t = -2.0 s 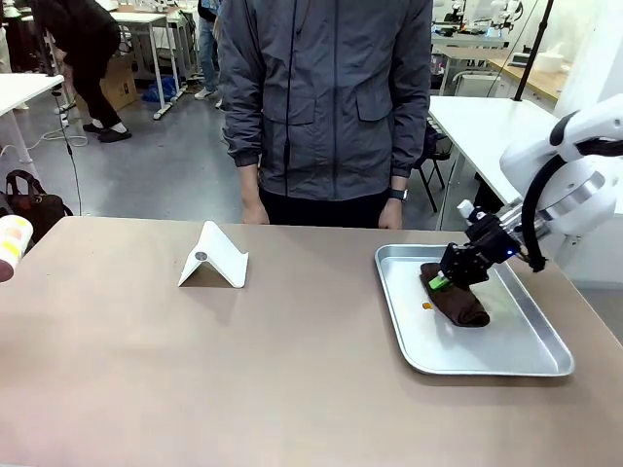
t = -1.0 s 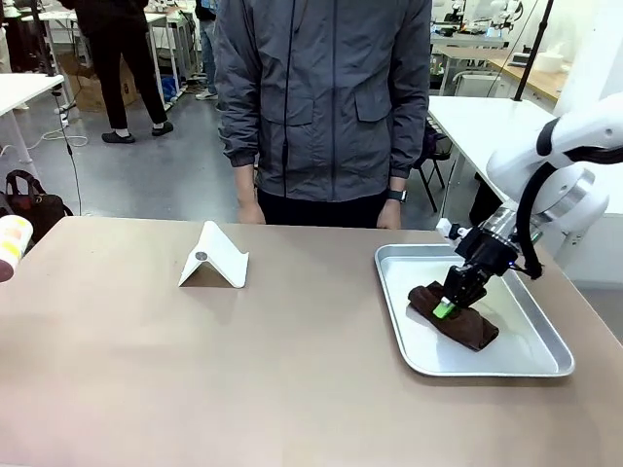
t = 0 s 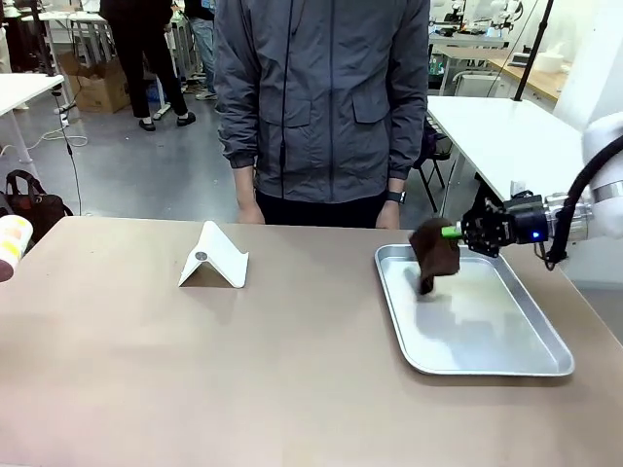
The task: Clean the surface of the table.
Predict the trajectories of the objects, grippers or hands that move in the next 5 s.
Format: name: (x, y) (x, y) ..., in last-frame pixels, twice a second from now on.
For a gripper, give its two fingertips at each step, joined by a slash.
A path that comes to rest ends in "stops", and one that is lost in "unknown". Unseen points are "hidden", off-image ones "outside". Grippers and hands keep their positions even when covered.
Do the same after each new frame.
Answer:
brown cloth: (434, 252) (474, 266) (514, 280) (536, 288) (534, 286) (533, 286) (496, 265) (433, 229) (350, 248) (319, 281) (326, 288)
pink lint roller with black handle: (4, 247) (4, 247) (4, 247) (4, 247) (4, 247) (4, 247) (16, 229) (37, 198) (156, 211) (223, 240) (232, 248)
robot's left gripper: outside outside outside outside outside outside outside outside (144, 181)/(140, 190) (222, 220)/(213, 225) (234, 234)/(224, 239)
robot's right gripper: (443, 237)/(442, 234) (470, 199)/(472, 194) (532, 230)/(534, 224) (541, 265)/(542, 260) (541, 264)/(541, 259) (541, 264)/(541, 259) (540, 264)/(540, 259) (446, 212)/(445, 208) (332, 228)/(330, 225) (322, 275)/(319, 273) (349, 292)/(346, 290)

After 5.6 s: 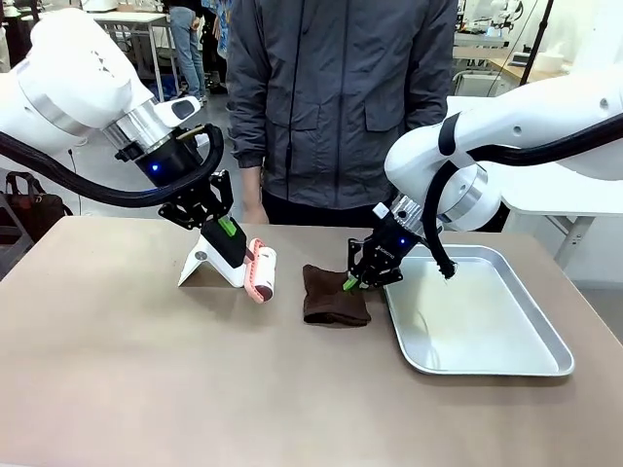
pink lint roller with black handle: (241, 259) (238, 254) (234, 248) (230, 245) (228, 244) (226, 244) (221, 243) stops
robot's left gripper: (235, 235)/(225, 239) (232, 225)/(223, 229) (231, 217)/(223, 221) (226, 220)/(216, 223) (223, 221)/(214, 224) (230, 216)/(204, 226) (225, 220)/(196, 230) (221, 208)/(181, 223) (197, 177)/(160, 203) (108, 192)/(95, 236) (77, 210)/(81, 255)
robot's right gripper: (349, 292)/(346, 290) (349, 293)/(346, 291) (349, 293)/(346, 291) (349, 293)/(346, 291) (349, 293)/(346, 291) (356, 296)/(340, 286) (361, 297)/(341, 283) (365, 294)/(333, 271) (373, 269)/(345, 241) (414, 260)/(400, 219) (458, 257)/(457, 211)

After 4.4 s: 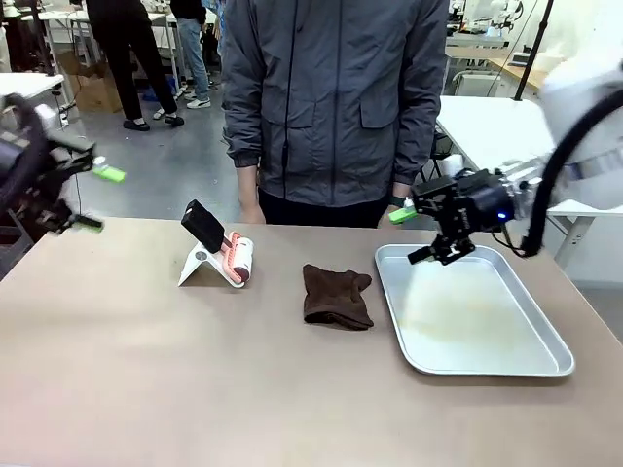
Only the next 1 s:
robot's left gripper: (128, 181)/(109, 223) (72, 213)/(75, 259) (86, 206)/(89, 250)
robot's right gripper: (405, 260)/(388, 222) (451, 264)/(448, 218) (471, 244)/(469, 199)

